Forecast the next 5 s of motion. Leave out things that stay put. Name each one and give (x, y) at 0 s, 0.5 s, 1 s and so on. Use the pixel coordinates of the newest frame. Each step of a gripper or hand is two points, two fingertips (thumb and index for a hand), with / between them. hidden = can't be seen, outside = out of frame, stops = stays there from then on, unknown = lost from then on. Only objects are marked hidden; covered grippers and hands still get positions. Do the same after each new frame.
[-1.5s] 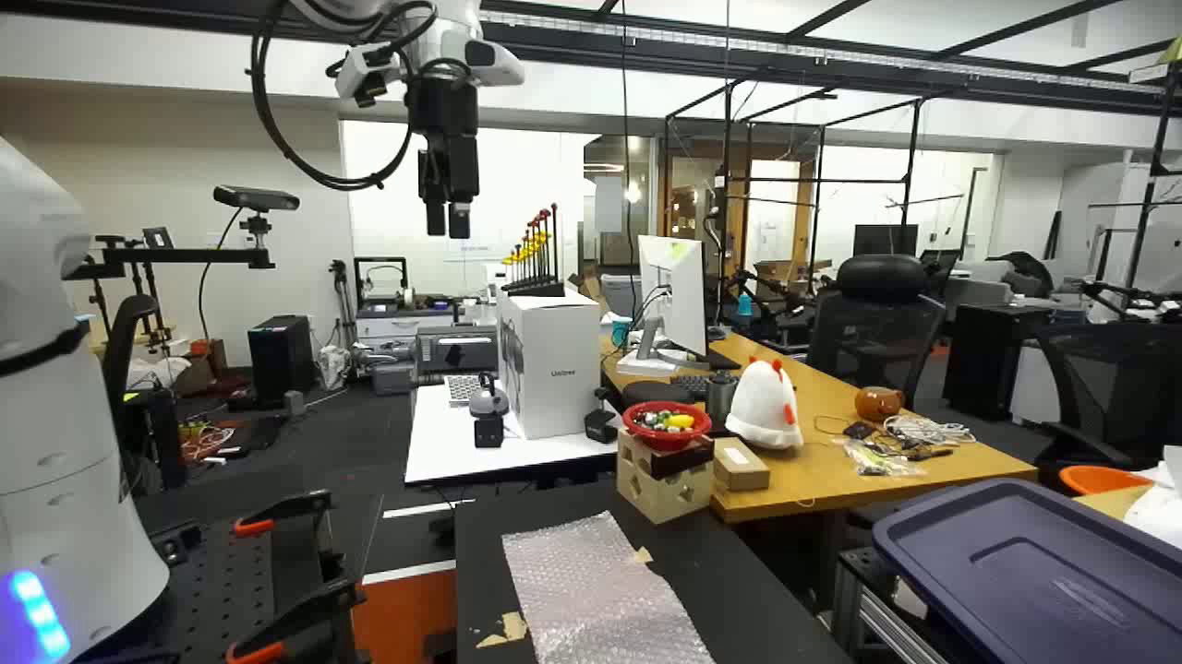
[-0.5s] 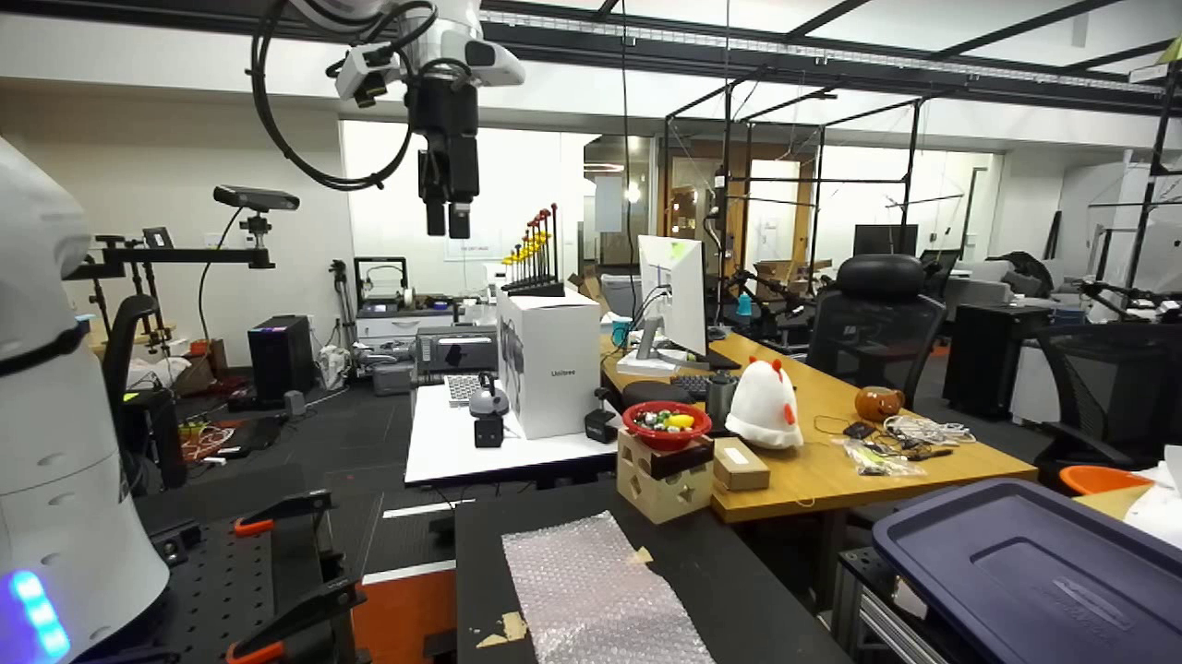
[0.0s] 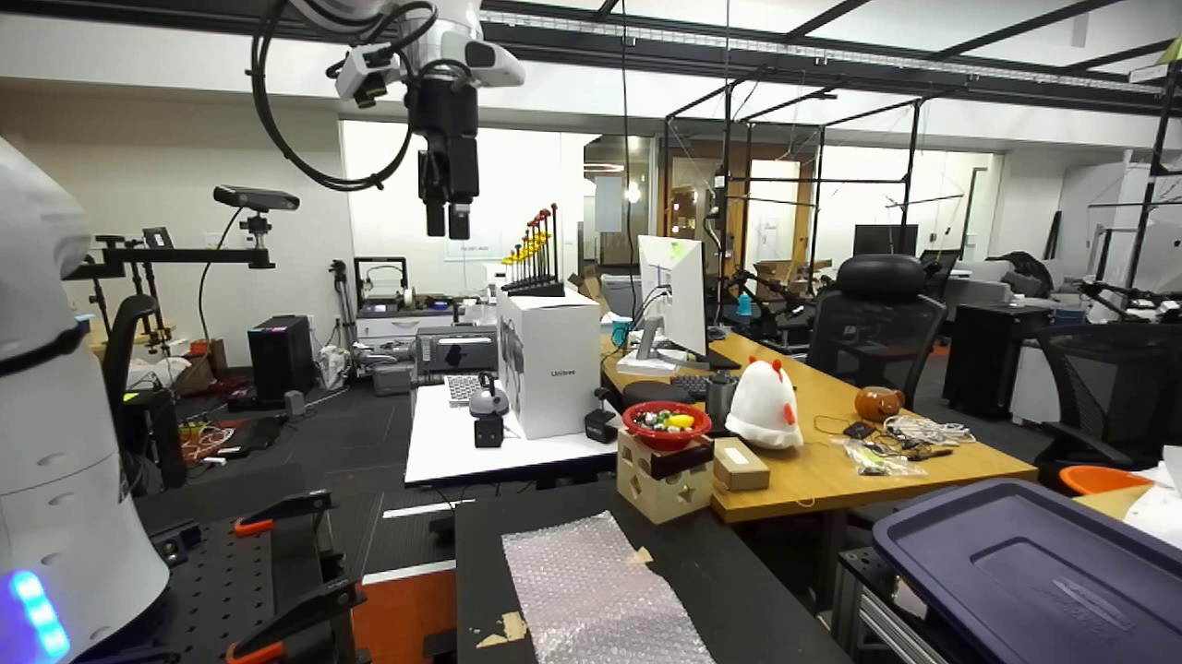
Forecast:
human hand: outside outside outside (144, 408)/(131, 422) (198, 404)/(214, 413) (144, 433)/(157, 441) (135, 428)/(148, 436) (130, 421)/(143, 428) (129, 412)/(141, 419) (127, 401)/(137, 408) (124, 400)/(133, 407)
gripper: (463, 239)/(439, 236) (476, 275)/(452, 268) (520, 352)/(498, 335) (538, 433)/(527, 402) (550, 452)/(549, 420) (551, 453)/(552, 421) (561, 538)/(564, 499) (583, 654)/(580, 593) outside/(596, 649) outside/(659, 658) outside

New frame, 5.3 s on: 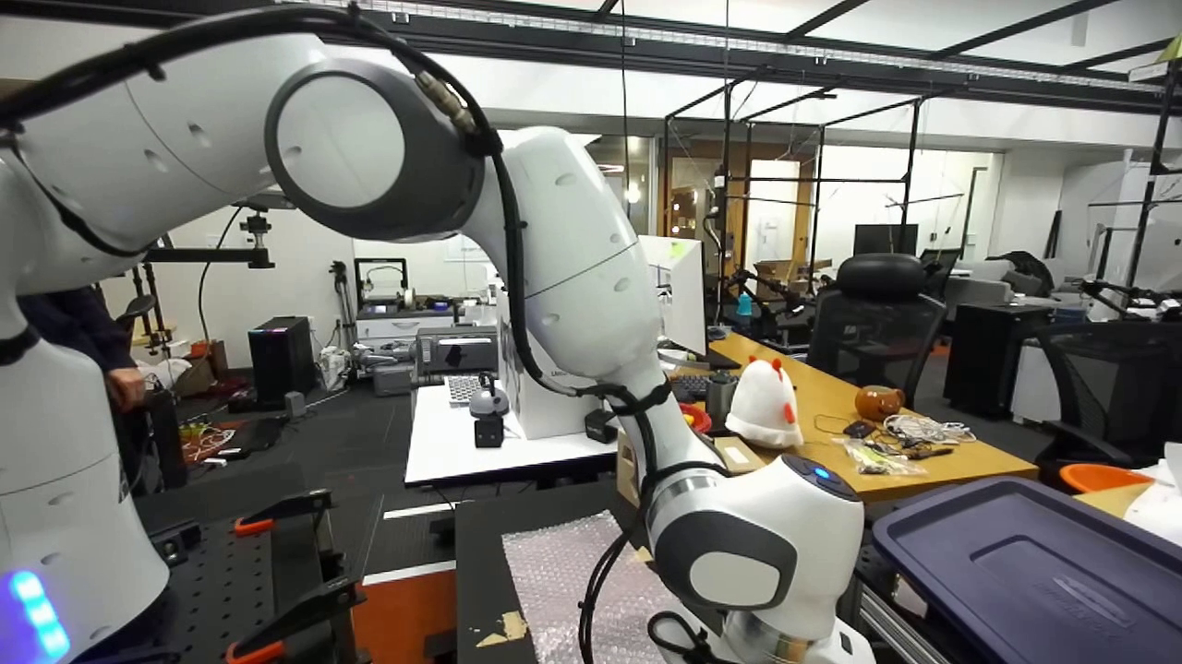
pink bubble wrap sheet: (598, 605) (597, 606) (595, 607) (593, 607) (591, 607) (597, 610) (600, 585) (598, 554) (593, 528) (590, 517) (600, 539)
gripper: outside outside outside outside outside outside (621, 600)/(621, 600) (615, 543)/(615, 543) (610, 508)/(610, 508) (606, 490)/(606, 490) (623, 520)/(623, 520)

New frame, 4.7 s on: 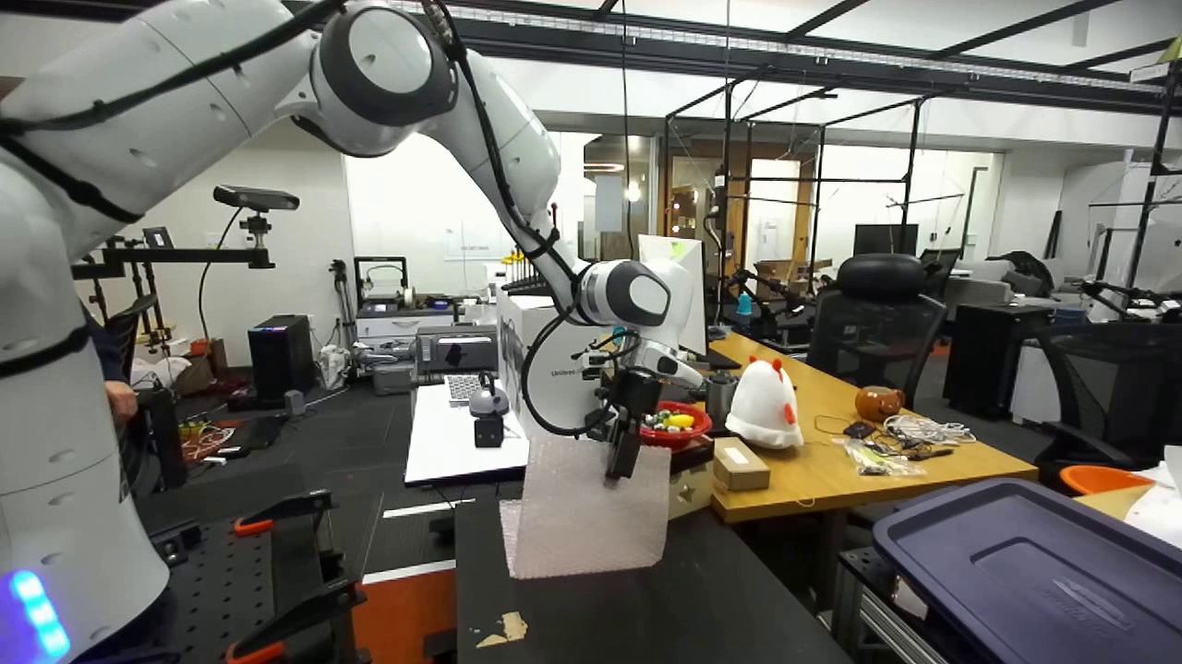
pink bubble wrap sheet: (589, 515) (606, 552) (622, 589) (631, 599) (625, 554) (635, 551) (651, 561) (648, 576) (641, 591) (637, 606) (646, 607)
gripper: (609, 492)/(609, 492) (630, 543)/(630, 543) (645, 624)/(645, 624) (649, 625)/(649, 625) (638, 491)/(638, 491) (641, 473)/(641, 473) (661, 491)/(661, 491) (648, 512)/(648, 512) (621, 547)/(621, 547) (629, 580)/(629, 580) (648, 580)/(648, 580)

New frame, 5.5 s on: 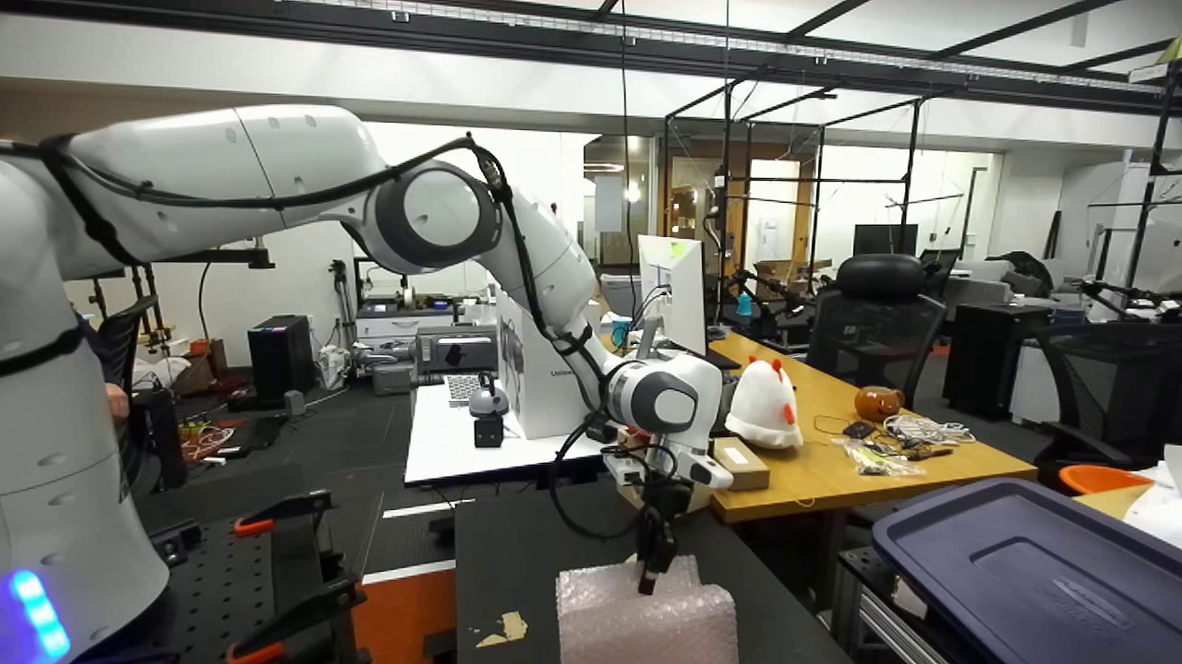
gripper: (647, 592)/(641, 580) (656, 584)/(642, 560) (672, 532)/(657, 509) (661, 549)/(659, 519) (641, 570)/(663, 532) (619, 517)/(662, 490) (608, 527)/(665, 510) (604, 559)/(670, 550) (602, 571)/(670, 564) (602, 582)/(670, 575) (609, 584)/(676, 576)

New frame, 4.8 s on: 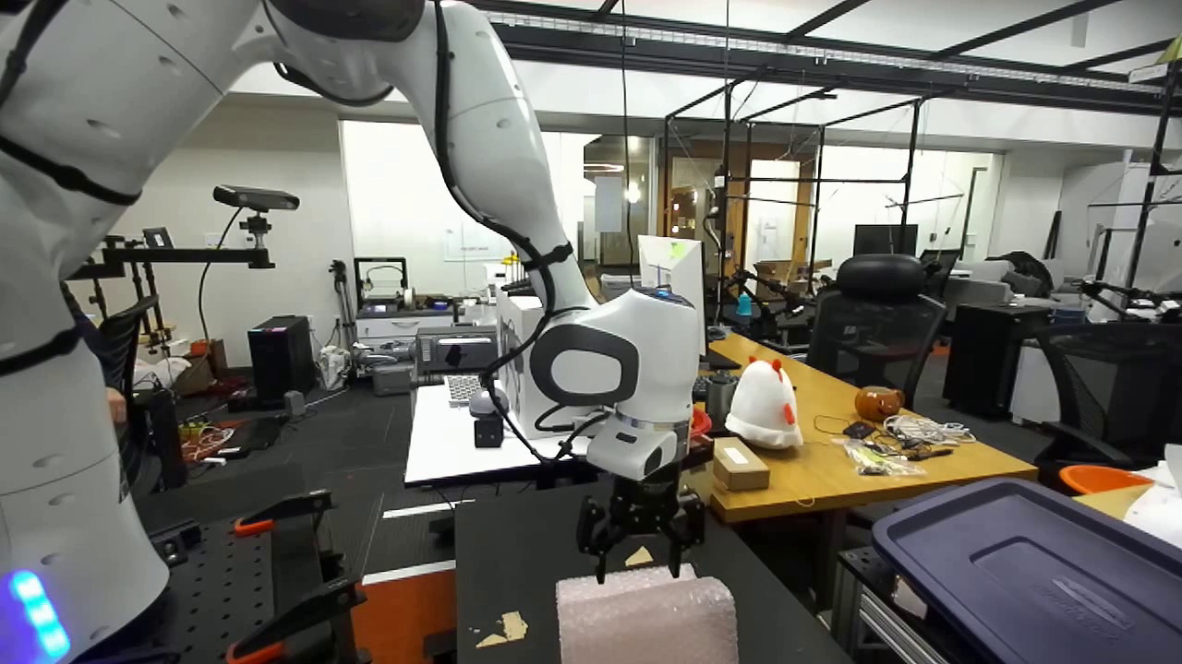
gripper: (605, 580)/(672, 572) (614, 599)/(680, 591) (618, 619)/(682, 610) (611, 640)/(672, 629) (604, 653)/(665, 643) outside outside/(668, 662) (607, 661)/(666, 653) (606, 636)/(666, 626) (597, 642)/(664, 633) outside/(660, 658)

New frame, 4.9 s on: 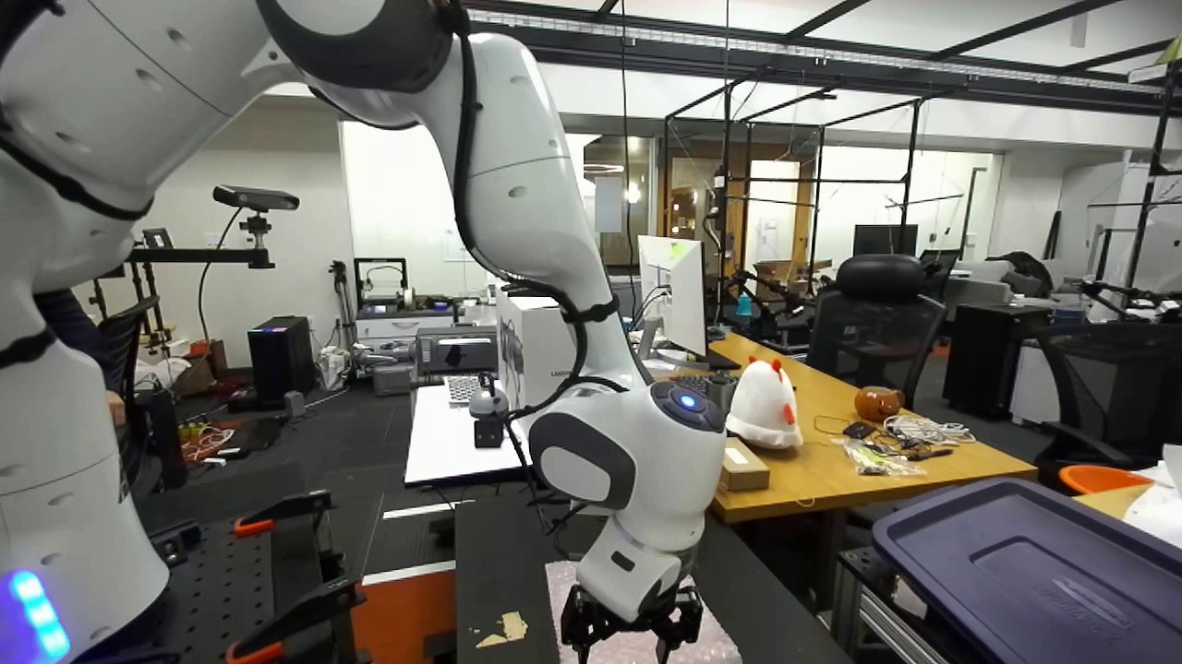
gripper: (586, 662)/(659, 660) (601, 656)/(663, 622) (602, 594)/(640, 550) (610, 556)/(622, 515) (619, 514)/(606, 485) (646, 505)/(624, 482) (663, 563)/(646, 533) (669, 605)/(657, 567) outside/(655, 620) outside/(655, 631) outside/(643, 616)

